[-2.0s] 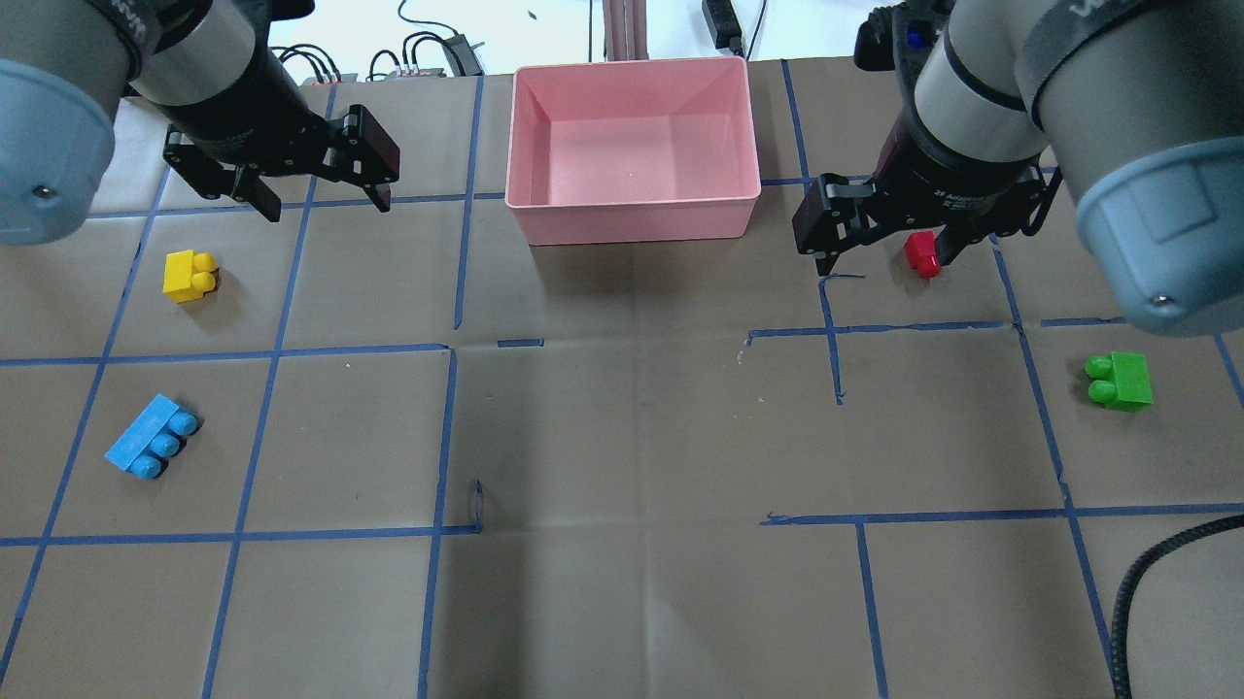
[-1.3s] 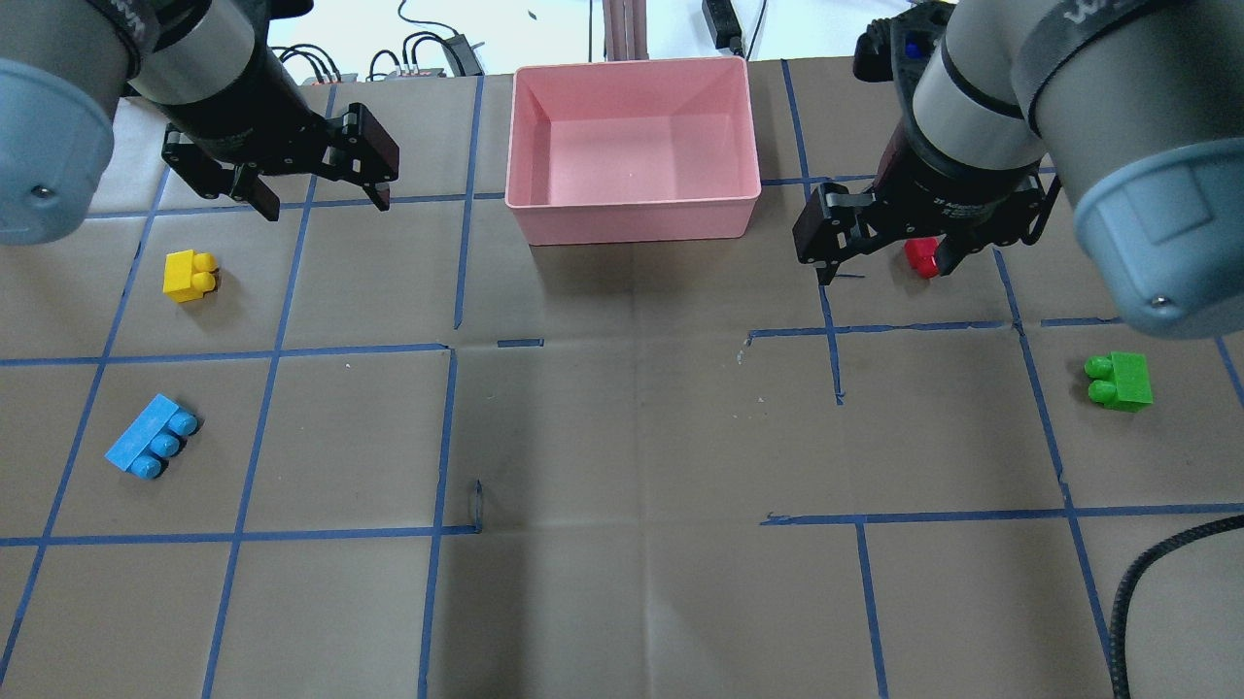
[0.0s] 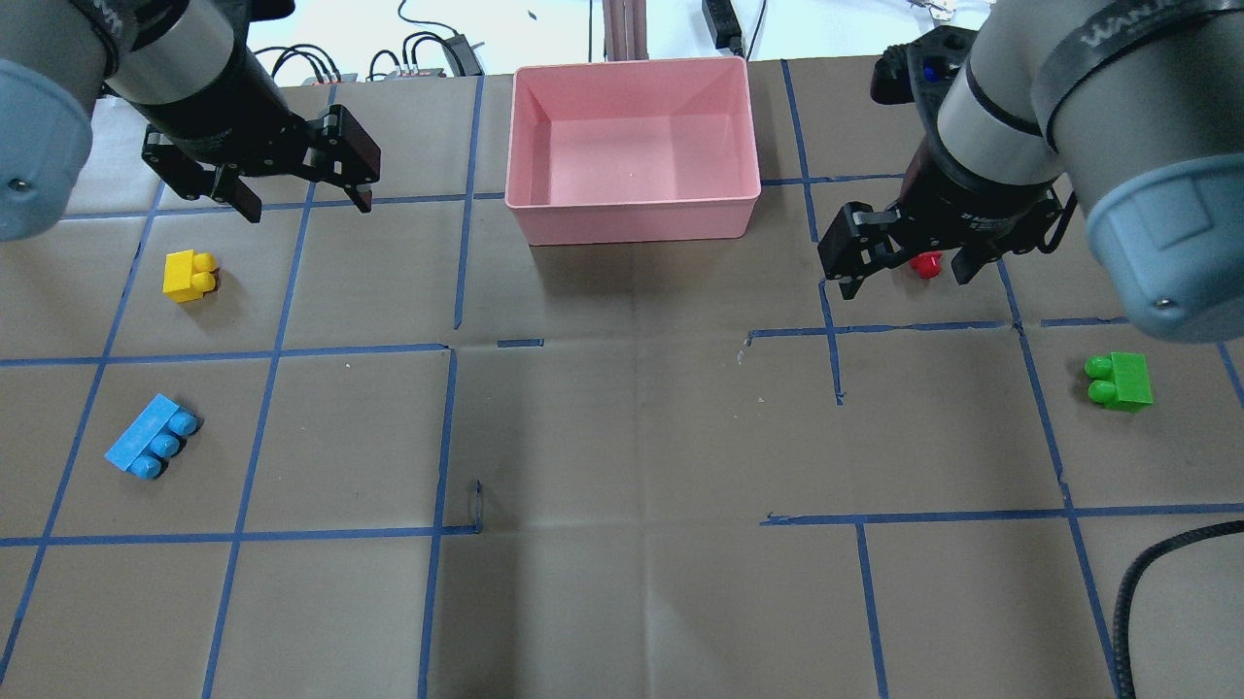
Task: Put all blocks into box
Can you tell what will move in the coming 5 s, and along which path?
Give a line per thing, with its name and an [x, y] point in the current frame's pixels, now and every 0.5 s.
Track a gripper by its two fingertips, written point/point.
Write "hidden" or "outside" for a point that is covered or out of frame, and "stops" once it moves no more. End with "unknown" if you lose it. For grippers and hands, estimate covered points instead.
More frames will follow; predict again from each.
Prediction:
green block: [1120, 381] [1120, 381] [1120, 381] [1120, 381] [1120, 381] [1120, 381] [1120, 381] [1120, 381] [1120, 381] [1123, 381] [1147, 377]
robot's left gripper: [262, 214]/[361, 204] [89, 215]/[183, 214] outside/[51, 283] outside/[38, 374] [71, 373]/[125, 404] [112, 384]/[163, 410] [141, 403]/[190, 428] [151, 407]/[198, 433] [155, 407]/[200, 433] stops
robot's right gripper: [850, 288]/[955, 276] [1035, 266]/[1137, 248] [1151, 273]/outside [1108, 288]/[1187, 285] [1094, 332]/[1168, 332] [1112, 353]/[1188, 354] [1100, 366]/[1176, 369] [1085, 373]/[1160, 376] [1082, 374]/[1154, 377] [1087, 385]/[1147, 386] [1112, 383]/[1164, 384]

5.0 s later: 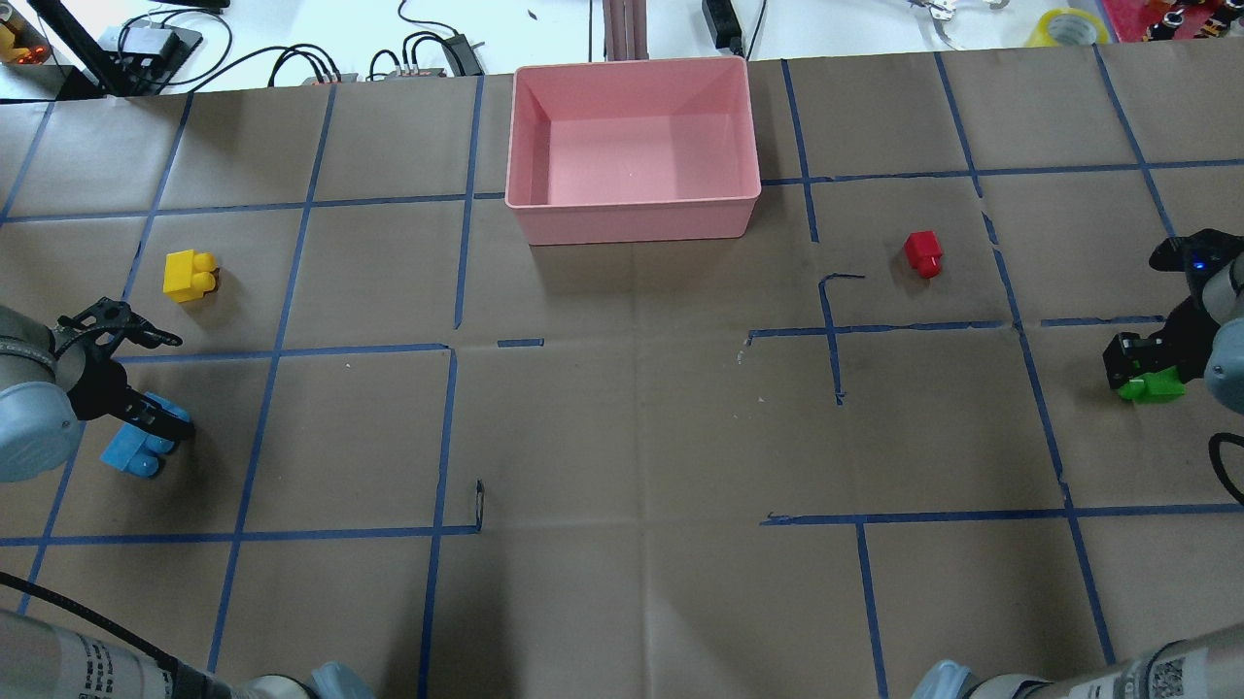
green block: [1149, 377] [1203, 325] [1008, 198] [811, 71] [709, 93] [679, 154] [682, 184] stops
blue block: [146, 435] [142, 431] [109, 357] [77, 281] [166, 194] [271, 140] [365, 103] [471, 95] [560, 98] [598, 127] [612, 155]
robot's left gripper: [160, 415]/[191, 433] [153, 409]/[185, 428] [118, 368]/[152, 386] [95, 263]/[131, 280] [160, 173]/[203, 182] [270, 130]/[315, 126] [352, 97]/[395, 87] [439, 74]/[481, 61] [549, 98]/[588, 83] [553, 107]/[609, 87] [476, 66]/[539, 43]
robot's right gripper: [1115, 380]/[1168, 381] [1165, 288]/[1225, 285] [1043, 133]/[1104, 123] [781, 73]/[835, 67] [649, 94]/[698, 94] [638, 97]/[702, 97] [672, 77]/[744, 75] [793, 84]/[873, 73] [895, 158]/[971, 149] [897, 197]/[965, 189] [894, 216]/[955, 206]

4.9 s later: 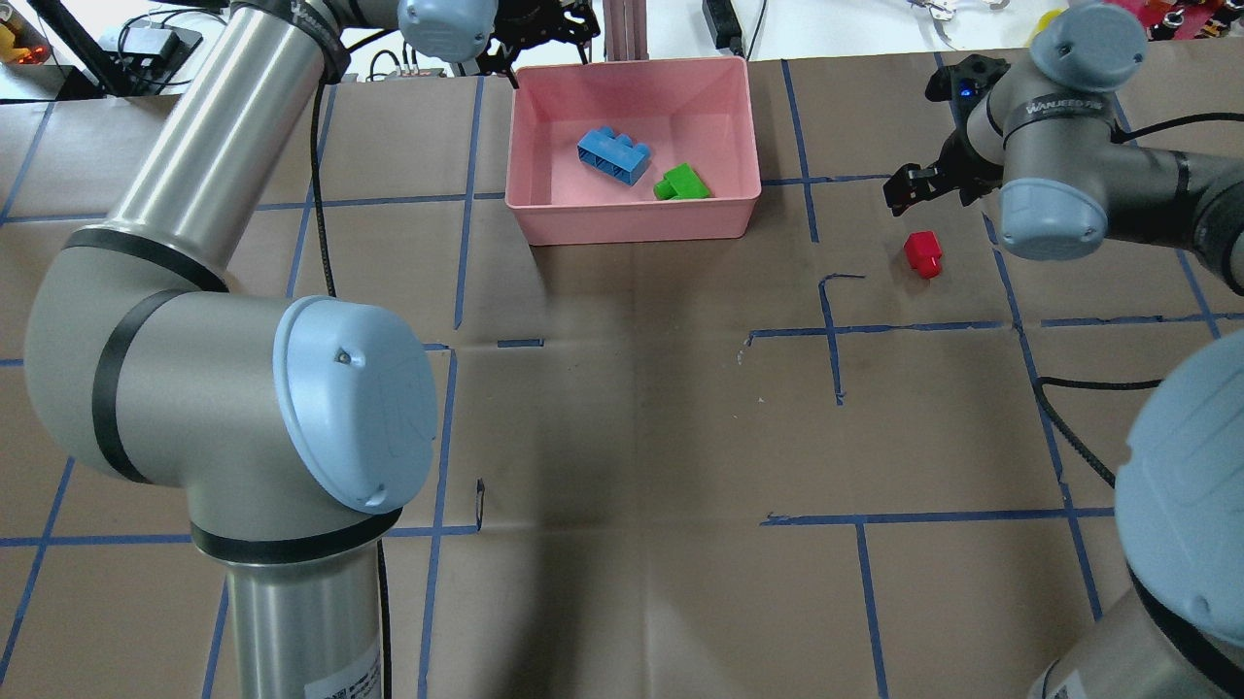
red block: [923, 254] [923, 254] [928, 249] [932, 243] [925, 221] [893, 162] [836, 122] [717, 128] [662, 132] [607, 194] [603, 198]
yellow block: hidden [189, 276] [189, 276] [189, 276] [189, 276] [189, 276] [188, 276] [187, 277] [185, 274] [152, 234] [162, 140]
robot's left gripper: [507, 79]/[568, 56] [363, 49]/[429, 32] [197, 78]/[262, 72] [109, 151]/[174, 143] [112, 211]/[174, 201] [140, 255]/[199, 246] [155, 271]/[214, 262] [165, 277]/[217, 269] [176, 278]/[214, 272] [148, 241]/[188, 235] [150, 144]/[194, 140]
robot's right gripper: [896, 209]/[960, 200] [887, 239]/[947, 228] [898, 255]/[957, 245] [908, 257]/[945, 251] [928, 220]/[953, 215] [929, 155]/[956, 150] [804, 116]/[832, 118] [681, 124]/[707, 128] [643, 131]/[669, 136] [630, 121]/[697, 133] [694, 136]/[769, 138]

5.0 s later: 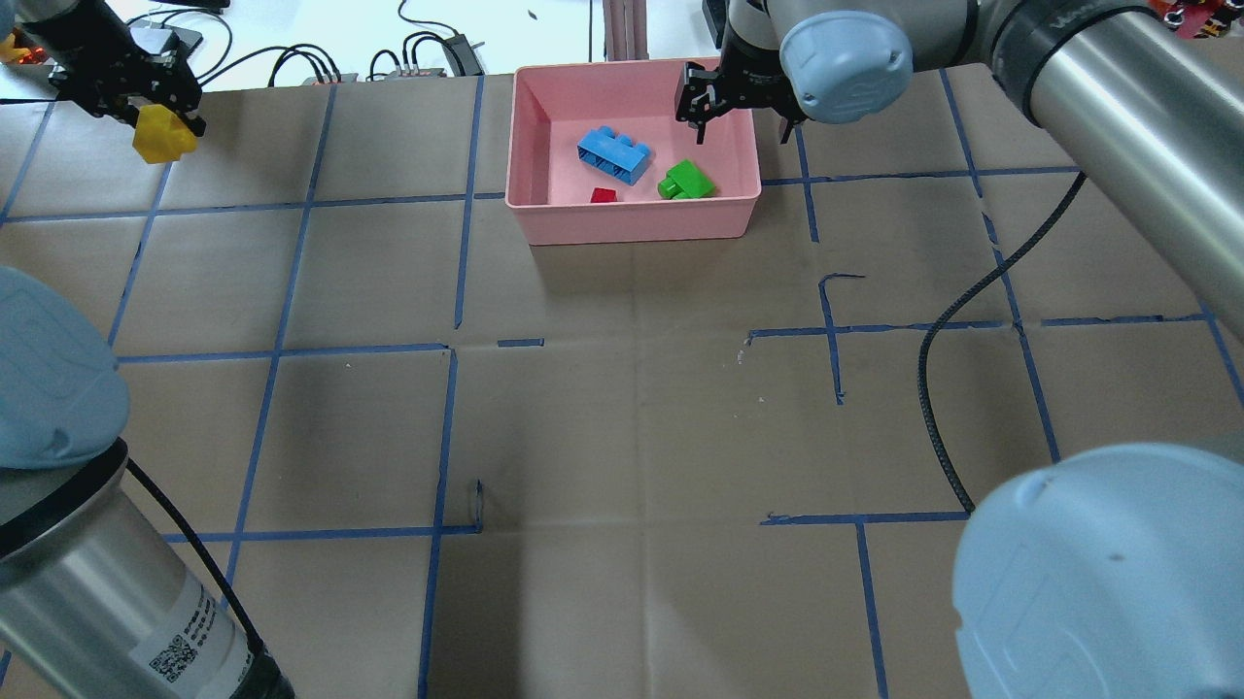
yellow block: [163, 132] [328, 97] [493, 63] [591, 110] [574, 165] [568, 180] stops
robot's left gripper: [160, 138]/[204, 134] [345, 82]/[386, 64] [521, 84]/[558, 62] [570, 123]/[611, 104] [537, 100]/[597, 74] [441, 64]/[514, 47] [342, 132]/[426, 125] [324, 213]/[413, 210] [310, 209]/[400, 212] [298, 202]/[390, 206] [300, 200]/[392, 204]
robot's right gripper: [701, 140]/[777, 141] [756, 159]/[846, 152] [781, 197]/[883, 189] [797, 253]/[901, 247] [800, 255]/[903, 249] [788, 256]/[892, 252] [774, 265]/[877, 263] stops

